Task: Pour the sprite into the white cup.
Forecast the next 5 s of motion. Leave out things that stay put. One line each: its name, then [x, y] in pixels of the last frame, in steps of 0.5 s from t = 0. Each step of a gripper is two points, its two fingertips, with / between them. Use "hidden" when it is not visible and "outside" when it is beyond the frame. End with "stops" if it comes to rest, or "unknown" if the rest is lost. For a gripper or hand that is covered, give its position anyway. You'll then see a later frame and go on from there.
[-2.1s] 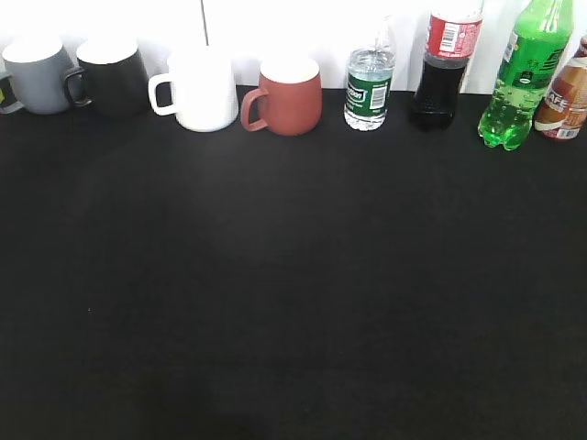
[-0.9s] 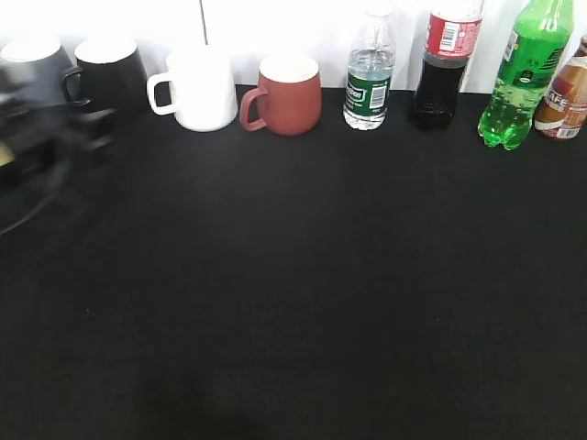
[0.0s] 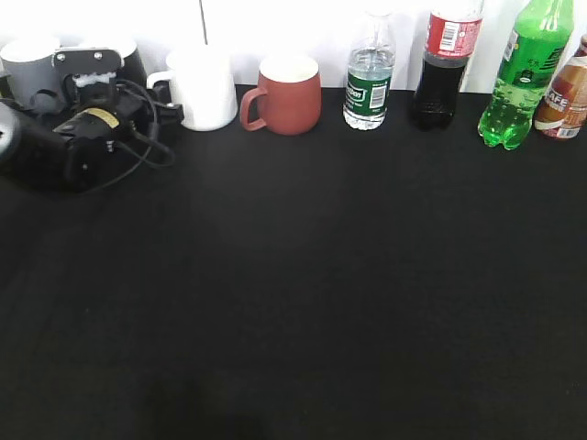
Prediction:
white mug: [199, 89] [201, 86] [202, 85] [187, 88] [151, 89] [116, 90] [116, 90] [121, 94] [121, 94] [146, 111] [214, 156]
green sprite bottle: [527, 66] [527, 66] [527, 66] [527, 66] [527, 66] [527, 66] [527, 66] [529, 66] [529, 66] [517, 57] [480, 41]
robot's left gripper: [144, 97]/[163, 96] [155, 85]/[172, 84] [167, 81]/[170, 81] [133, 34]/[136, 34] [49, 40]/[53, 41] [56, 46]/[60, 46] [55, 45]/[59, 46] [62, 47]/[66, 47] [63, 47]/[67, 48] [63, 47]/[67, 48] [172, 100]/[175, 102]
robot's right gripper: outside outside outside outside outside outside [519, 111]/[577, 109] [499, 96]/[551, 97] [484, 98]/[527, 98] [495, 91]/[527, 90] [432, 99]/[469, 78]

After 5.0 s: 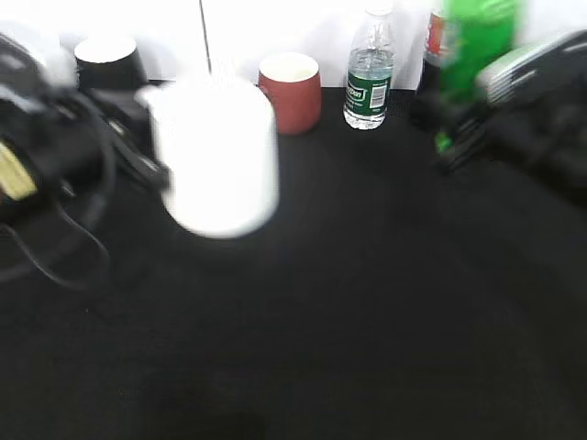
white mug: [214, 156] [226, 177] [232, 191] [236, 205] [236, 206] [236, 206] [237, 207] [232, 199] [200, 141] [177, 82] [205, 88]
green sprite bottle: [480, 41] [387, 68] [361, 76] [356, 83] [356, 82] [357, 78] [358, 75] [383, 57] [451, 36] [502, 42] [510, 44]
robot's left gripper: [172, 100]/[175, 102] [191, 126]/[194, 127] [200, 133]/[203, 135] [204, 145]/[207, 148] [204, 146]/[207, 148] [205, 145]/[208, 147] [205, 146]/[208, 148] [205, 147]/[208, 149] [104, 71]/[108, 71] [137, 63]/[141, 63] [166, 70]/[169, 71]
robot's right gripper: [432, 99]/[469, 78] [395, 95]/[411, 51] [385, 78]/[393, 33] [384, 69]/[390, 23] [386, 67]/[390, 22] [389, 58]/[394, 12] [390, 57]/[395, 12] [386, 64]/[394, 19] [403, 46]/[440, 38] [470, 56]/[511, 57] [471, 56]/[512, 57]

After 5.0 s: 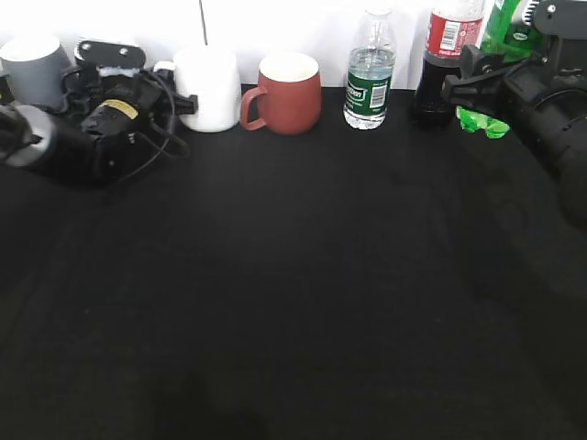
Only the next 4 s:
green sprite bottle: [510, 44] [524, 42] [545, 47] [521, 59] [516, 60] stops
robot's left gripper: [165, 71]/[168, 72] [154, 76]/[169, 77] [111, 49]/[132, 51] [96, 30]/[118, 32] [95, 32]/[117, 33] [22, 244]/[65, 250] outside stops
robot's right gripper: [471, 56]/[512, 57] [475, 57]/[516, 58] [510, 71]/[546, 71] [479, 80]/[522, 79] [489, 89]/[541, 86] outside outside stops

